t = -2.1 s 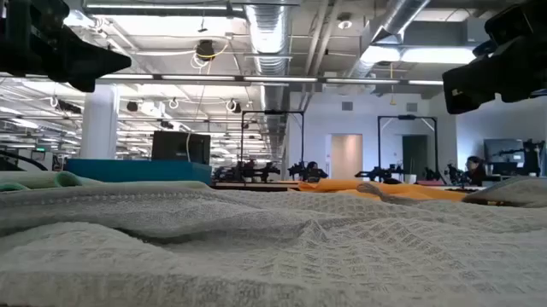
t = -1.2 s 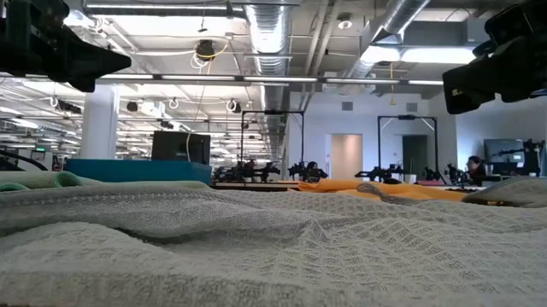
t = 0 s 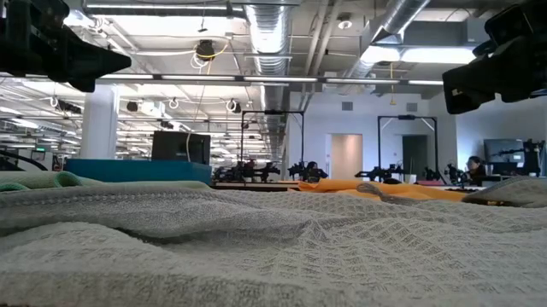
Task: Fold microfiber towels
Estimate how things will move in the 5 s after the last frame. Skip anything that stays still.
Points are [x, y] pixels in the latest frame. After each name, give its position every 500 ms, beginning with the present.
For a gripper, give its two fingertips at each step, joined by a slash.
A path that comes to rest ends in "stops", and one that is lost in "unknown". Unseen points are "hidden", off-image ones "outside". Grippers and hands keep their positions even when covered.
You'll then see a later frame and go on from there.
robot's left gripper: [130, 63]/[130, 63] [130, 63]/[130, 63] [130, 62]/[130, 62] [127, 36]/[127, 36] [140, 15]/[140, 15] [165, 23]/[165, 23] [169, 38]/[169, 38] stops
robot's right gripper: [447, 76]/[443, 78] [446, 67]/[442, 69] outside outside [424, 22]/[423, 22] [432, 75]/[432, 75] [447, 100]/[446, 103] [448, 151]/[455, 154] [475, 180]/[486, 177] [496, 193]/[508, 188] [493, 204]/[504, 199]

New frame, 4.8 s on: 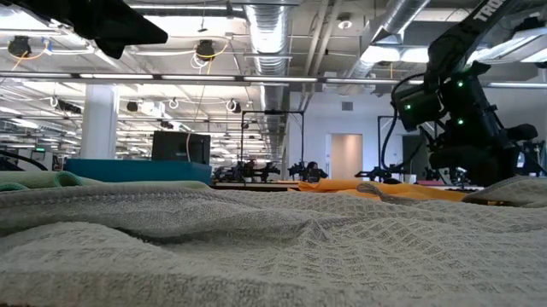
orange microfiber towel: [379, 190] [379, 190] [379, 190] [377, 189] [372, 187] [370, 184] stops
robot's left gripper: [168, 37]/[168, 37] [167, 36]/[167, 36] [167, 35]/[167, 35] [174, 37]/[174, 37] [217, 77]/[217, 78] [264, 139]/[265, 149] [311, 176]/[312, 188] [305, 187]/[305, 198] [299, 189]/[299, 198] [298, 190]/[299, 198] [297, 200]/[297, 200]
robot's right gripper: [497, 199]/[509, 193] [499, 210]/[509, 205] [497, 208]/[497, 208] [437, 190]/[437, 190] [401, 168]/[401, 168] [389, 153]/[389, 153] [383, 142]/[383, 142] stops

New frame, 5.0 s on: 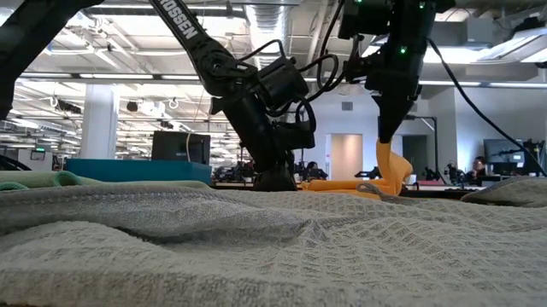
orange microfiber towel: [368, 182] [343, 157] [319, 132] [298, 106] [294, 113] [295, 123] [302, 120] [306, 123] [312, 141] [319, 165] [312, 168]
robot's left gripper: [297, 200]/[297, 200] [279, 164]/[279, 164] [258, 78]/[258, 78] [238, 32]/[238, 32] [230, 28]/[230, 28] [225, 59]/[225, 59] [243, 34]/[243, 34] [226, 49]/[226, 49] [211, 89]/[211, 89] [197, 135]/[197, 135] [211, 137]/[211, 137]
robot's right gripper: [383, 142]/[383, 142] [382, 119]/[382, 119] [376, 83]/[377, 83] [360, 46]/[360, 46] [365, 47]/[365, 47] [364, 59]/[364, 59] [367, 42]/[367, 41] [392, 66]/[392, 66] [426, 99]/[426, 99] [436, 146]/[436, 145] [390, 145]/[390, 144]

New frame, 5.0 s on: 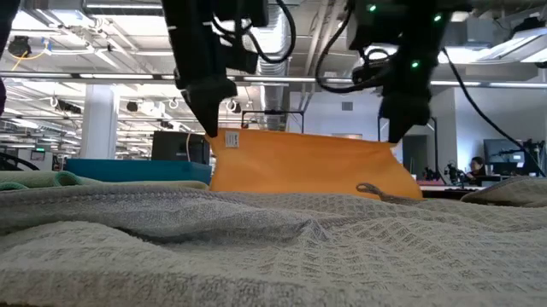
orange microfiber towel: [312, 168] [309, 172] [303, 173] [307, 179] [312, 190] [312, 190] [312, 190] [312, 190] [308, 187] [291, 180] [277, 176]
robot's left gripper: [211, 137]/[211, 137] [224, 144]/[224, 144] [221, 147]/[221, 147] [228, 144]/[231, 146] [235, 151]/[238, 153] [241, 178]/[238, 183] [241, 178]/[239, 183] [236, 177]/[232, 182] [216, 132]/[215, 136] [202, 115]/[202, 118] [198, 109]/[198, 112]
robot's right gripper: [390, 145]/[390, 144] [379, 160]/[379, 160] [373, 159]/[373, 159] [374, 163]/[375, 158] [375, 169]/[375, 160] [384, 172]/[375, 165] [398, 197]/[386, 190] [395, 202]/[389, 197] [358, 172]/[357, 172] [309, 155]/[309, 155] [270, 147]/[270, 147]

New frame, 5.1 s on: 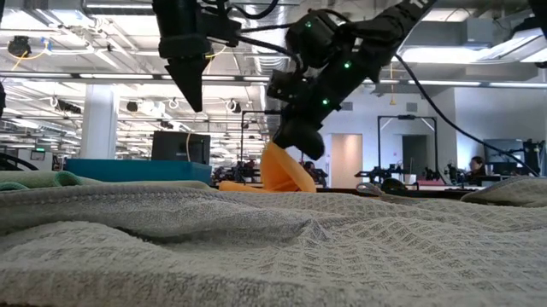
orange microfiber towel: [274, 175] [261, 168] [261, 169] [262, 174] [262, 180] [262, 185] [262, 185] [258, 183] [236, 174] [211, 162] [193, 142]
robot's left gripper: [198, 109]/[198, 112] [197, 109]/[197, 112] [195, 110]/[195, 113] [190, 110]/[190, 113] [230, 139]/[228, 144] [242, 167]/[239, 174] [245, 191]/[242, 202] [243, 196]/[243, 198] [225, 171]/[225, 171] [187, 119]/[187, 119] [183, 110]/[183, 110]
robot's right gripper: [267, 148]/[267, 148] [251, 137]/[251, 136] [252, 141]/[252, 135] [257, 136]/[258, 123] [289, 106]/[286, 99] [289, 101]/[285, 93] [286, 99]/[283, 92] [286, 99]/[283, 91] [289, 104]/[287, 96] stops

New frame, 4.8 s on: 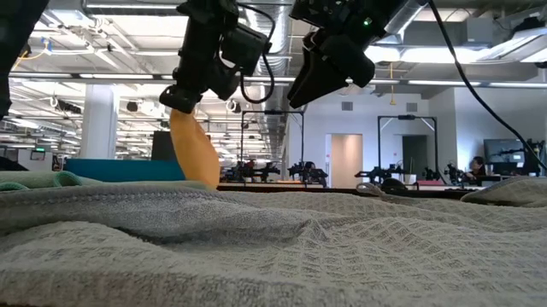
orange microfiber towel: [195, 151] [190, 130] [171, 128] [151, 127] [134, 123] [122, 111] [109, 109] [107, 113] [106, 117] [104, 121] [102, 122]
robot's left gripper: [182, 114]/[182, 114] [177, 93]/[177, 93] [162, 96]/[162, 96] [165, 103]/[165, 103] [141, 96]/[141, 96] [120, 76]/[120, 76] [114, 78]/[114, 78] [113, 79]/[113, 79] [109, 88]/[109, 88] [109, 88]/[109, 88] [106, 84]/[106, 84]

